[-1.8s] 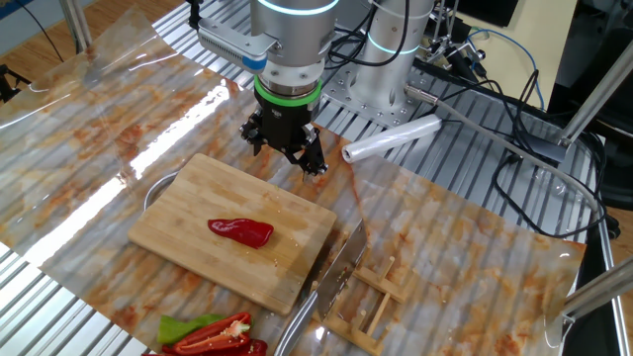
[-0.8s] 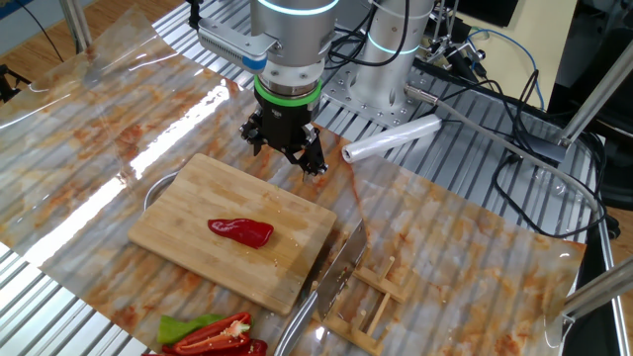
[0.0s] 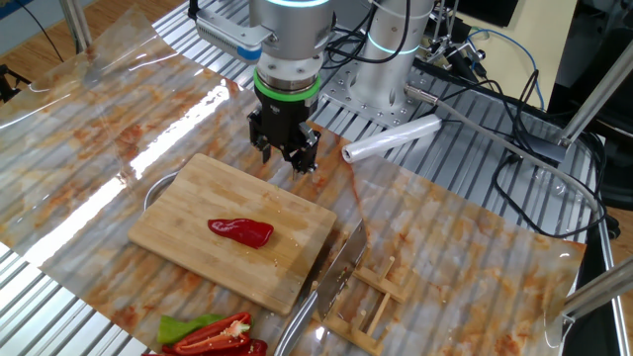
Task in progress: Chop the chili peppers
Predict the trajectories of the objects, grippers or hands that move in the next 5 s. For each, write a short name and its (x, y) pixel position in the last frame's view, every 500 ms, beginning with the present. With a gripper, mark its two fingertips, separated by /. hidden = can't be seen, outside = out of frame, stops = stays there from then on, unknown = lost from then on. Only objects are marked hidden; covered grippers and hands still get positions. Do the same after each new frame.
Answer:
gripper: (300, 178)/(266, 159) (287, 175)/(277, 169) stops

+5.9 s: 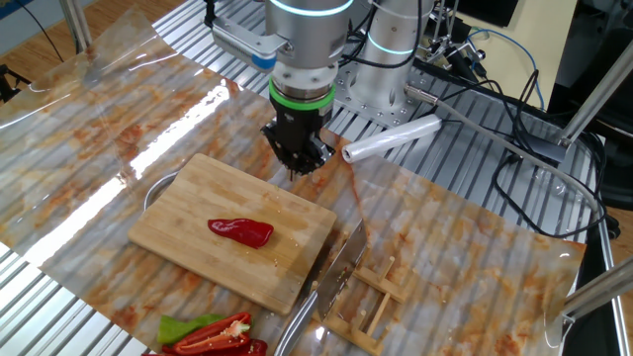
gripper: (296, 179)/(296, 179) (301, 184)/(301, 184) (306, 187)/(306, 187) (312, 199)/(307, 195) (329, 219)/(309, 201) (339, 242)/(308, 213) (341, 254)/(310, 224) (342, 257)/(311, 227) (340, 264)/(308, 234) stops

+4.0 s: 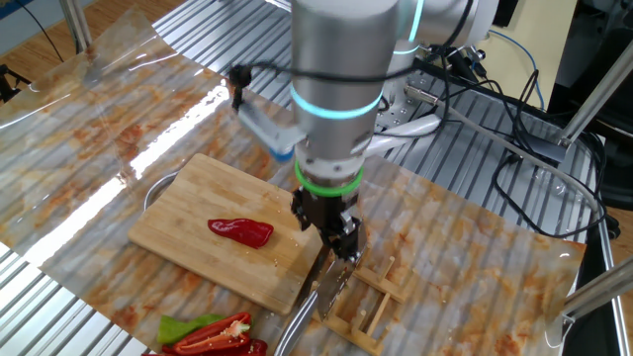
gripper: (340, 264)/(308, 234) (341, 261)/(309, 231) (340, 261)/(309, 231) (344, 265)/(305, 227) (340, 262)/(309, 232) (340, 262)/(311, 233) (341, 273)/(318, 251) (344, 280)/(321, 259) (347, 287)/(325, 266) (346, 294)/(323, 273) (344, 299)/(322, 279)

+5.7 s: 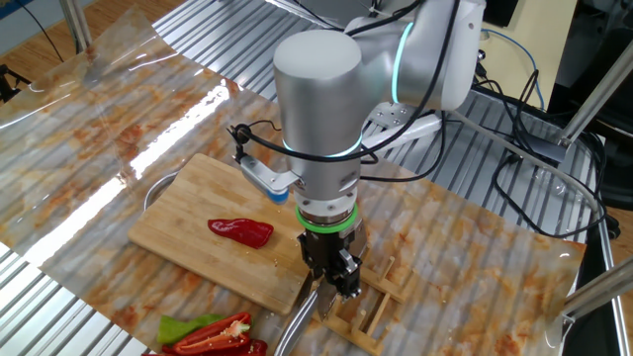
steel cleaver knife: (325, 286) (325, 286) (325, 286) (326, 286) (327, 286) (331, 287) (335, 289) (337, 290) (338, 292) (338, 288) (333, 286)
gripper: (345, 299)/(323, 280) (349, 300)/(325, 281) (351, 299)/(327, 281) (350, 297)/(333, 285) (347, 296)/(336, 288) (344, 294)/(343, 293) (347, 295)/(346, 294) (348, 296)/(347, 295) (346, 300)/(346, 299) (346, 300)/(345, 299) (352, 302)/(339, 292)

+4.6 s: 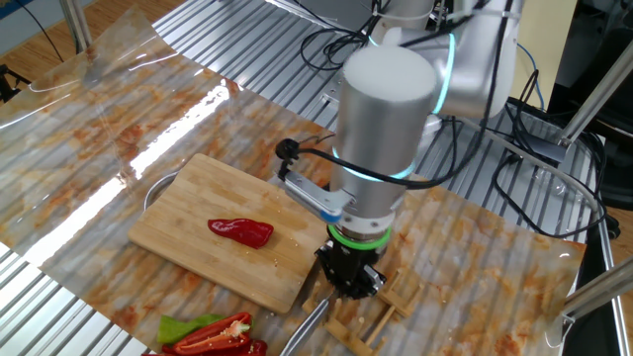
steel cleaver knife: (338, 288) (334, 286) (337, 287) (337, 288) (340, 289) (343, 290) (343, 290) (343, 290) (347, 290) (350, 291) (353, 281)

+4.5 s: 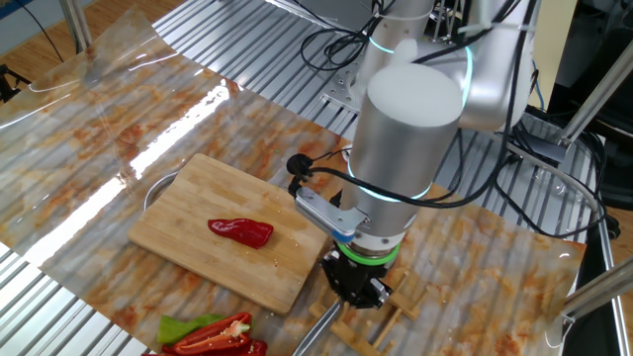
steel cleaver knife: (350, 291) (353, 281) (356, 272) (352, 259) (341, 242) (305, 236) (266, 234) (261, 235) (255, 235) stops
gripper: (350, 307)/(349, 307) (354, 297)/(353, 297) (358, 284)/(358, 283) (358, 269)/(358, 269) (341, 246)/(341, 245) (308, 242)/(307, 241) (275, 241)/(274, 240) (259, 244)/(258, 243) stops

